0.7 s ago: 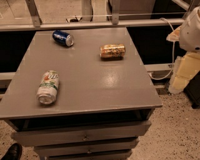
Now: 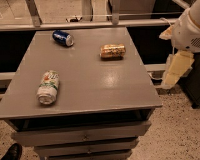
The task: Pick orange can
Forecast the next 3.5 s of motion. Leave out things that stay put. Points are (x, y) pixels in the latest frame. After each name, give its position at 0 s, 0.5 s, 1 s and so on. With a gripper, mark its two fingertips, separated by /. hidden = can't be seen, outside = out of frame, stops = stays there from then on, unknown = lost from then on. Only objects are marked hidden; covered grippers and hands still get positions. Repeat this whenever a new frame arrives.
orange can: (112, 51) (112, 51) (112, 51) (112, 51) (112, 51) (111, 50) (110, 46) (111, 44)
robot gripper: (166, 87)/(161, 37) (152, 76)/(149, 33) (138, 66)/(138, 30) (125, 59)/(128, 28) (116, 58)/(121, 30) (112, 58)/(115, 39) (112, 54)/(114, 40) (112, 52)/(115, 38)

